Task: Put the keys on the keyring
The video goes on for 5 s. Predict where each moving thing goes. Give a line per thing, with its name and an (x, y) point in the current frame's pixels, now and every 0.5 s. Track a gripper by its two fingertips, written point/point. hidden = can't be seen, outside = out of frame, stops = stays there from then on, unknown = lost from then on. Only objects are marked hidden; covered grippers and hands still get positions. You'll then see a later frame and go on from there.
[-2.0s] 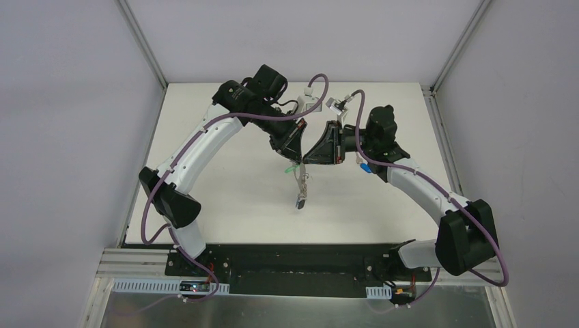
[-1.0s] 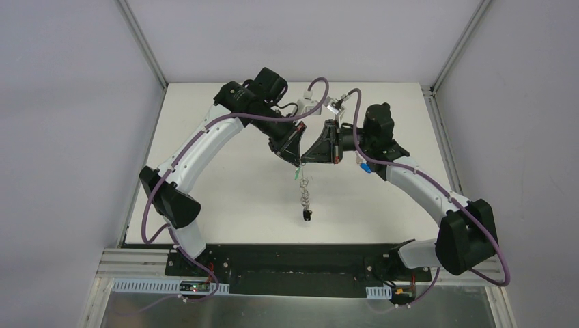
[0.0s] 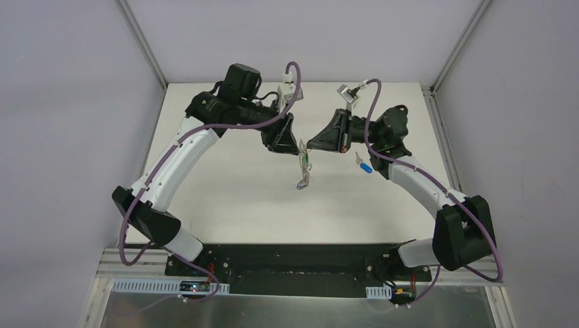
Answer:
large metal keyring with tagged keys: (304, 164) (306, 176) (306, 175) (306, 171) (303, 181) (303, 185) (303, 184) (303, 180) (303, 175) stops
key with green tag: (306, 159) (305, 159) (303, 159) (304, 160) (301, 168) (300, 171) (301, 170) (302, 167) (303, 163) (301, 164) (299, 167)
left gripper: (295, 155)/(299, 151) (301, 155)/(305, 152) (303, 156)/(306, 154) (303, 156)/(306, 153) (300, 163)/(303, 161) (299, 166)/(302, 164) (300, 166)/(303, 164) (300, 163)/(304, 161) (301, 160)/(305, 158) (299, 161)/(303, 158) (297, 162)/(300, 161)
right gripper: (307, 144)/(308, 148) (307, 146)/(308, 149) (307, 146)/(308, 149) (307, 146)/(308, 149) (308, 148)/(310, 154) (305, 154)/(307, 160) (303, 158)/(303, 161) (304, 153)/(304, 157) (305, 149)/(305, 152) (306, 148)/(307, 153) (307, 149)/(308, 156)

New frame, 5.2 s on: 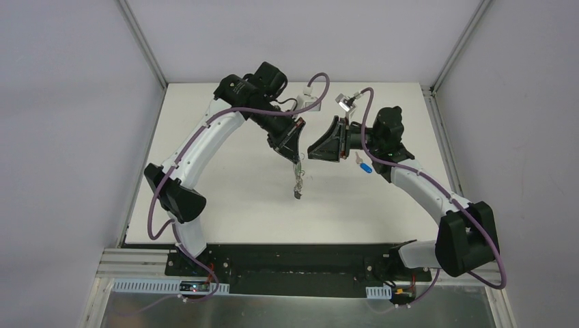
large metal keyring with tagged keys: (299, 177) (304, 182) (301, 183) (311, 173) (310, 171) (308, 168) (299, 175) (305, 180) (303, 180) (311, 174) (308, 171)
key with green tag: (298, 168) (301, 170) (302, 169) (307, 163) (304, 158) (304, 157) (300, 164) (300, 167) (302, 168) (305, 165) (303, 162)
left gripper: (296, 163)/(299, 161) (298, 167)/(301, 165) (298, 166)/(301, 165) (302, 160)/(306, 157) (303, 154)/(306, 152) (303, 153)/(306, 151) (298, 161)/(301, 159) (298, 164)/(300, 162) (299, 163)/(302, 161) (303, 161)/(306, 158) (301, 158)/(304, 156)
right gripper: (308, 150)/(308, 158) (303, 156)/(304, 162) (301, 158)/(302, 161) (305, 148)/(306, 150) (306, 144)/(307, 147) (306, 143)/(307, 146) (307, 145)/(308, 151) (303, 154)/(304, 158) (303, 153)/(304, 157) (306, 147)/(307, 150) (305, 147)/(306, 150)

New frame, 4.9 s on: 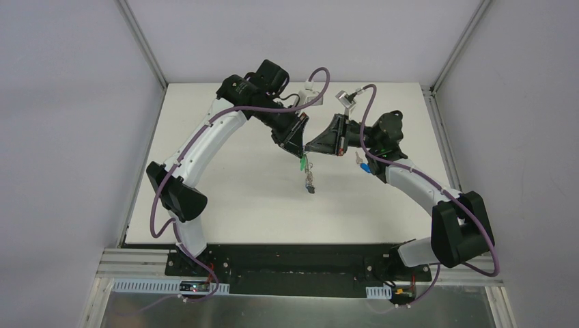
large metal keyring with tagged keys: (308, 171) (308, 171) (300, 177) (301, 176) (302, 173) (304, 171) (303, 171) (304, 171) (308, 172) (305, 176) (302, 181)

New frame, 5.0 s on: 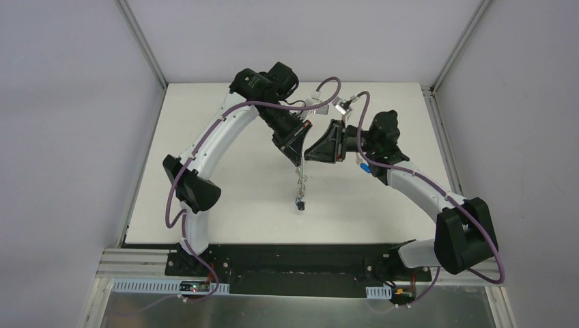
large metal keyring with tagged keys: (301, 181) (299, 181) (304, 175) (305, 174) (299, 179) (299, 179) (302, 185) (300, 179) (306, 173) (307, 170) (307, 168)
left gripper: (299, 167)/(301, 165) (298, 166)/(300, 164) (300, 161)/(303, 159) (301, 158)/(304, 156) (298, 165)/(301, 163) (298, 168)/(300, 166) (298, 168)/(300, 166) (298, 166)/(301, 164) (303, 159)/(306, 156) (300, 151)/(304, 148) (301, 149)/(304, 147)
right gripper: (304, 153)/(306, 159) (301, 159)/(302, 162) (303, 151)/(304, 154) (304, 147)/(305, 150) (304, 149)/(305, 154) (302, 155)/(303, 159) (301, 157)/(302, 160) (301, 155)/(302, 158) (305, 146)/(306, 148) stops

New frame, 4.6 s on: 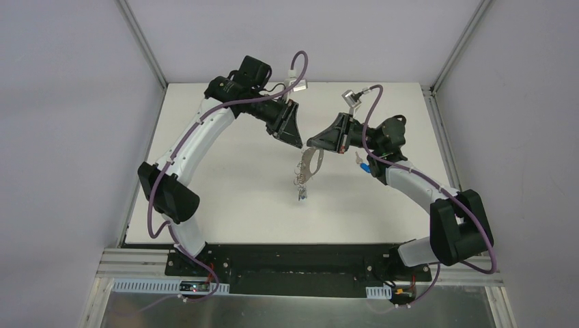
large metal keyring with tagged keys: (308, 169) (306, 168) (305, 167) (303, 173) (300, 176) (300, 178) (303, 174) (305, 173) (306, 177) (308, 175) (312, 172)
key with green tag: (302, 177) (304, 170) (305, 163) (302, 165) (299, 167) (299, 168) (302, 168) (305, 169) stops
left gripper: (299, 149)/(303, 146) (301, 149)/(304, 147) (303, 149)/(306, 148) (301, 154)/(304, 153) (299, 160)/(302, 158) (299, 160)/(302, 159) (295, 165)/(300, 162) (296, 169)/(301, 165) (301, 169)/(305, 165) stops
right gripper: (307, 142)/(308, 146) (307, 143)/(308, 146) (308, 143)/(308, 147) (305, 149)/(306, 152) (303, 155)/(304, 159) (301, 159)/(302, 162) (304, 156)/(305, 159) (306, 154)/(307, 157) stops

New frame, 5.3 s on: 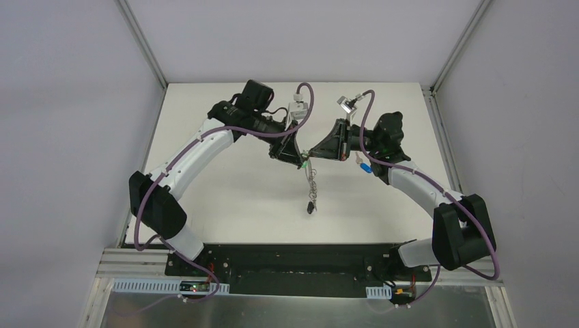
large metal keyring with tagged keys: (310, 180) (306, 174) (311, 155) (311, 163) (305, 170) (302, 172) stops
key with green tag: (305, 165) (299, 167) (311, 147) (295, 166) (281, 183) (279, 193) stops
left gripper: (299, 167)/(303, 164) (296, 167)/(299, 164) (308, 147)/(311, 144) (293, 168)/(296, 166) (280, 184)/(282, 183) (271, 194)/(276, 193) (266, 193)/(271, 190) (248, 176)/(252, 175) (240, 171)/(245, 171) stops
right gripper: (308, 152)/(309, 156) (309, 156)/(310, 159) (320, 150)/(319, 155) (334, 150)/(335, 153) (343, 154)/(345, 157) (347, 158)/(349, 161) (341, 166)/(343, 169) (308, 177)/(312, 180) (298, 180)/(303, 182) (296, 180)/(300, 182) (292, 180)/(297, 182)

